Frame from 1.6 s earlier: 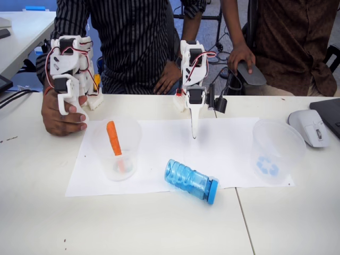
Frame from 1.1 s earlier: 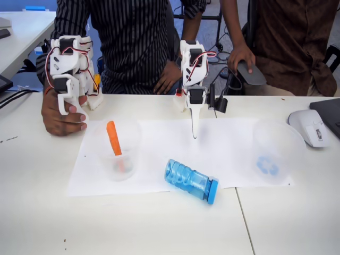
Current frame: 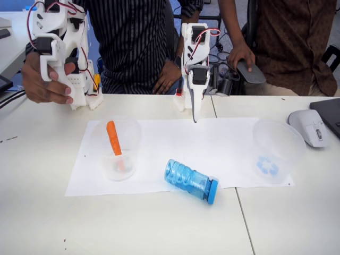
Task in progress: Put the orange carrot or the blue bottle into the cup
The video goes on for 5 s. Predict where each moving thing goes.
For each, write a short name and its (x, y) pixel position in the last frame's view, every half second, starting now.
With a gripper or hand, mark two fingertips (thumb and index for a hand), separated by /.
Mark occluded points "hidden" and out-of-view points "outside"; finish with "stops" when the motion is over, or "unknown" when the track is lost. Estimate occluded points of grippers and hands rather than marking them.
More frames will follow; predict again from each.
robot gripper: (197, 121)/(195, 123) (200, 108)/(199, 110) (198, 110)/(198, 109) (189, 131)/(192, 127) (179, 153)/(185, 144) (175, 160)/(185, 147) (169, 173)/(182, 154) (169, 183)/(181, 163) (168, 187)/(181, 167) (168, 190)/(180, 170) (168, 195)/(180, 174)
hand (striped shirt person) on the left: (69, 71)/(56, 77) (61, 57)/(51, 59) (53, 58)/(42, 57) (45, 80)/(26, 80) (37, 102)/(10, 103) (39, 108)/(5, 110) (39, 119)/(5, 126) (40, 130)/(7, 140) (41, 137)/(9, 149) (41, 140)/(10, 153) (41, 142)/(10, 156)
hand (brown shirt person) on the left: (254, 63)/(250, 71) (253, 59)/(250, 67) (252, 56)/(249, 64) (251, 56)/(248, 64) (251, 55)/(247, 64) (250, 55)/(247, 63) (253, 59)/(248, 68) (254, 62)/(249, 71) (256, 63)/(253, 73) (259, 65)/(258, 75) (254, 62)/(249, 71)
hand (brown shirt person) on the right: outside outside outside outside (320, 41)/(319, 49) (318, 56)/(319, 63) (320, 73)/(323, 79) (323, 78)/(325, 84) stops

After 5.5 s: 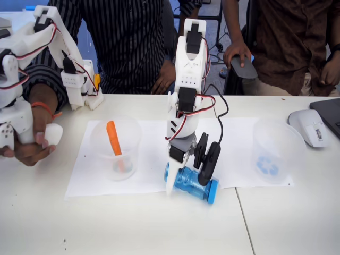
blue plastic bottle: (191, 181) (192, 181) (192, 181) (196, 156) (199, 131) (210, 110) (247, 101) (270, 100) (272, 111) (273, 117) (274, 117)
robot gripper: (168, 195)/(180, 174) (172, 191)/(180, 174) (172, 191)/(180, 174) (174, 166)/(181, 152) (177, 142)/(183, 129) (187, 121)/(191, 111) (232, 118)/(226, 108) (260, 120)/(248, 111) (264, 131)/(251, 120) (266, 138)/(253, 126) (267, 138)/(253, 126)
hand (striped shirt person) on the left: (40, 143)/(12, 155) (42, 141)/(19, 152) (42, 131)/(18, 141) (44, 103)/(20, 103) (47, 74)/(22, 65) (55, 52)/(32, 36) (88, 57)/(76, 46) (110, 64)/(105, 57) (115, 73)/(110, 70) (119, 79)/(113, 78) (121, 80)/(114, 80)
hand (brown shirt person) on the left: (250, 58)/(242, 66) (253, 60)/(246, 69) (256, 64)/(253, 73) (255, 63)/(252, 72) stops

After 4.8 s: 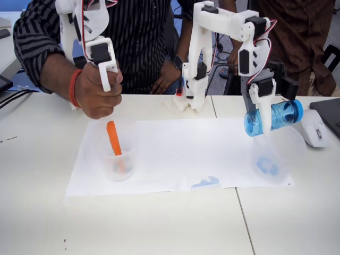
blue plastic bottle: (274, 117) (274, 117) (276, 142) (274, 143) stops
robot gripper: (267, 138)/(253, 126) (267, 138)/(253, 126) (277, 134)/(257, 127) (272, 137)/(253, 129) (268, 130)/(250, 123) (265, 108)/(248, 106) (252, 97)/(238, 99) (224, 103)/(216, 105) (196, 108)/(194, 112) (186, 117)/(186, 120) (189, 129)/(188, 130)
hand (striped shirt person) on the left: (120, 80)/(113, 79) (122, 80)/(114, 80) (126, 76)/(118, 75) (116, 67)/(109, 62) (106, 55)/(100, 44) (99, 38)/(91, 20) (90, 36)/(81, 15) (81, 56)/(70, 39) (72, 77)/(59, 64) (71, 90)/(58, 81) (75, 98)/(65, 94)
hand (striped shirt person) on the right: (163, 66)/(151, 92) (163, 66)/(151, 92) (163, 66)/(151, 92) (163, 66)/(151, 92) (163, 66)/(151, 92) (163, 66)/(151, 92) (162, 66)/(151, 92) (162, 65)/(151, 92) (161, 65)/(150, 92) (130, 56)/(121, 76) (79, 42)/(72, 51)

